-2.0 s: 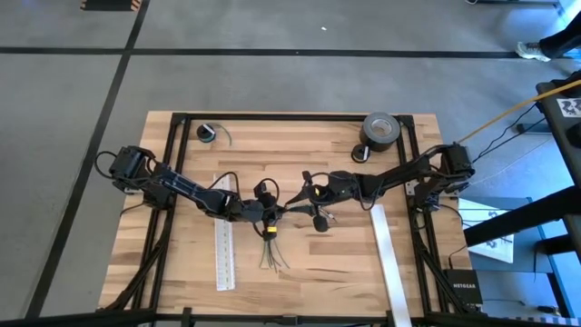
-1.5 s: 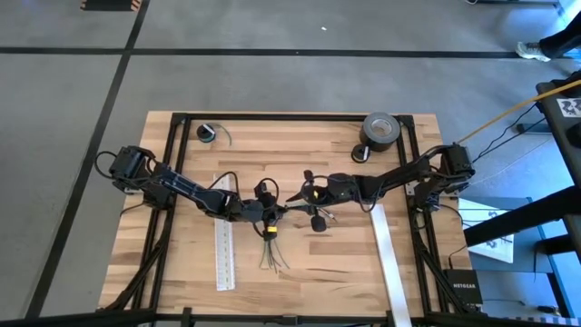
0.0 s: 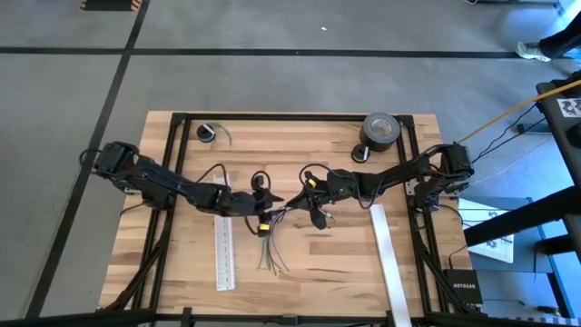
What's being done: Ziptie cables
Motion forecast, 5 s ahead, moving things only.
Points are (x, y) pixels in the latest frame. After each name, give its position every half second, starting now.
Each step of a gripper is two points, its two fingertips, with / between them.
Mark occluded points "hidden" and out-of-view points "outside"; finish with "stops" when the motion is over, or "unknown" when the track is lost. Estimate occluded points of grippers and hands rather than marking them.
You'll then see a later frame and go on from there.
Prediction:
robot's right gripper: (287, 205)/(287, 205) (287, 205)/(287, 205) (289, 191)/(289, 191) (298, 210)/(298, 204) (297, 209)/(297, 201) (302, 208)/(300, 200) (297, 210)/(295, 202) (296, 208)/(296, 206) (294, 208)/(292, 200) stops

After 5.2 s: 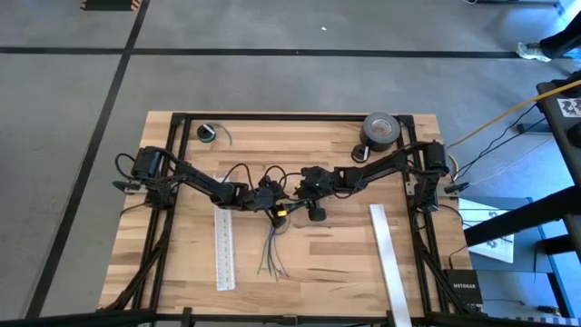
robot's left gripper: (289, 198)/(292, 204) (288, 198)/(291, 204) (288, 198)/(291, 204) (288, 198)/(290, 205) (284, 200)/(286, 206) (284, 205)/(284, 206) (275, 213)/(275, 213) (279, 204)/(279, 204) stops
robot's right gripper: (295, 205)/(294, 197) (297, 208)/(295, 201) (295, 203)/(293, 195) (292, 204)/(291, 196) (288, 204)/(287, 199) (288, 203)/(288, 202) (292, 200)/(292, 200) (294, 190)/(294, 190) (306, 208)/(305, 201) (312, 211)/(312, 203) (310, 210)/(310, 202)

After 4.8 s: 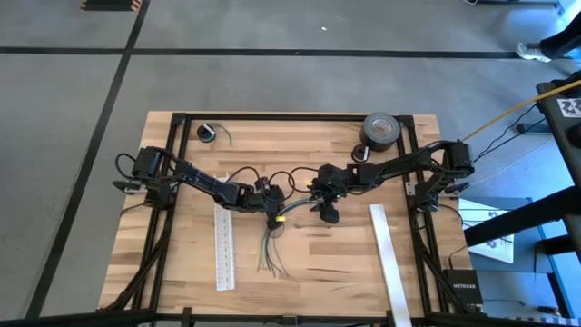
robot's left gripper: (282, 201)/(283, 204) (291, 202)/(291, 202) (289, 198)/(289, 198) (287, 195)/(289, 202) (286, 197)/(288, 204) (281, 196)/(283, 200) (282, 204)/(282, 204) (287, 206)/(287, 206) (287, 204)/(287, 204) (284, 204)/(284, 204) (265, 199)/(265, 200)
robot's right gripper: (310, 211)/(310, 202) (308, 210)/(307, 201) (305, 201)/(305, 192) (307, 203)/(307, 194) (307, 202)/(308, 193) (308, 203)/(308, 193) (307, 203)/(307, 194) (293, 215)/(292, 205) (277, 214)/(275, 206) (267, 216)/(267, 215) (267, 216)/(267, 216)

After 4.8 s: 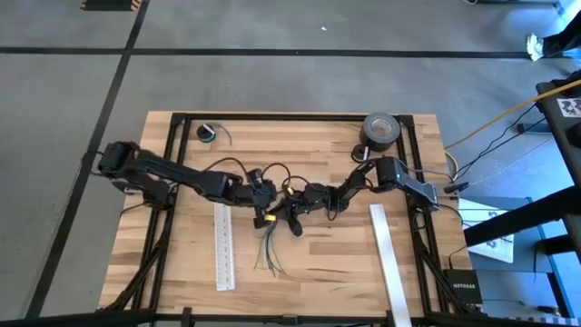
robot's left gripper: (275, 200)/(275, 200) (265, 208)/(267, 214) (266, 216)/(268, 224) (271, 221)/(272, 229) (271, 226)/(271, 226) (271, 227)/(271, 227) (271, 227)/(271, 227) (271, 226)/(271, 226) (271, 227)/(271, 227) (272, 225)/(272, 228) (282, 222)/(282, 233)
robot's right gripper: (267, 216)/(267, 216) (269, 217)/(269, 217) (272, 222)/(272, 222) (273, 226)/(273, 226) (274, 228)/(273, 226) (295, 217)/(295, 206) (304, 232)/(305, 222) (287, 230)/(288, 221) (287, 224)/(287, 222) stops

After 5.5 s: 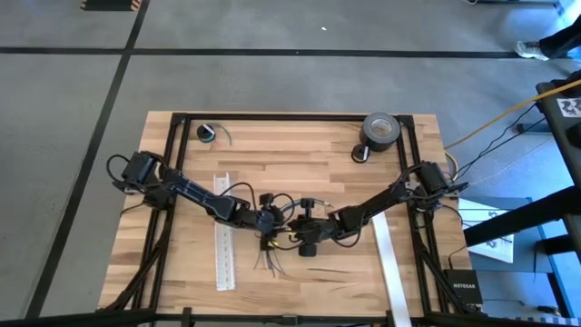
black zip tie: (278, 230) (278, 230) (279, 229) (279, 229) (280, 229) (280, 228) (284, 228) (286, 228) (290, 219) stops
robot's left gripper: (285, 219)/(285, 228) (282, 227)/(282, 228) (283, 228)/(283, 228) (283, 228)/(283, 228) (283, 228)/(283, 228) (276, 228)/(276, 228) (273, 229)/(273, 229) (274, 229)/(274, 229) (279, 220)/(279, 220) stops
robot's right gripper: (288, 224)/(288, 224) (289, 224)/(289, 224) (301, 226)/(301, 219) (285, 229)/(286, 221) (285, 226)/(285, 226) (291, 220)/(291, 220) (303, 213)/(303, 213) (319, 208)/(321, 203) (303, 229)/(303, 218) (286, 219)/(287, 209) (287, 217)/(287, 217)

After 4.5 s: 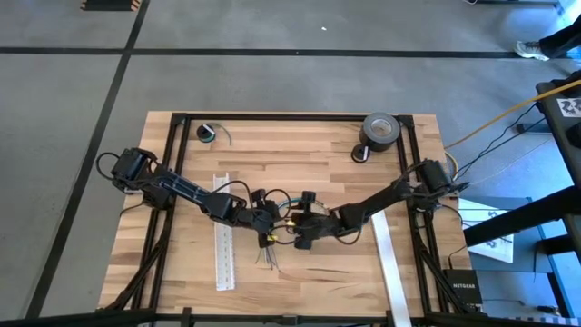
black zip tie: (290, 220) (290, 221) (287, 219) (288, 221) (288, 221) (288, 221) (287, 220) (286, 216) (288, 216) (291, 232) (291, 246)
robot's left gripper: (280, 219)/(280, 219) (278, 219)/(278, 220) (271, 223)/(271, 223) (274, 222)/(274, 223) (275, 222)/(275, 223) (275, 223)/(275, 223) (273, 222)/(273, 223) (266, 225)/(266, 225) (251, 221)/(251, 221) (268, 225)/(268, 225) (274, 214)/(274, 225)
robot's right gripper: (286, 219)/(287, 209) (287, 217)/(287, 217) (300, 207)/(300, 207) (284, 226)/(283, 217) (280, 226)/(279, 220) (280, 224)/(280, 222) (284, 219)/(284, 219) (302, 211)/(302, 211) (318, 204)/(318, 204) (320, 206)/(321, 203) (317, 214)/(317, 204)

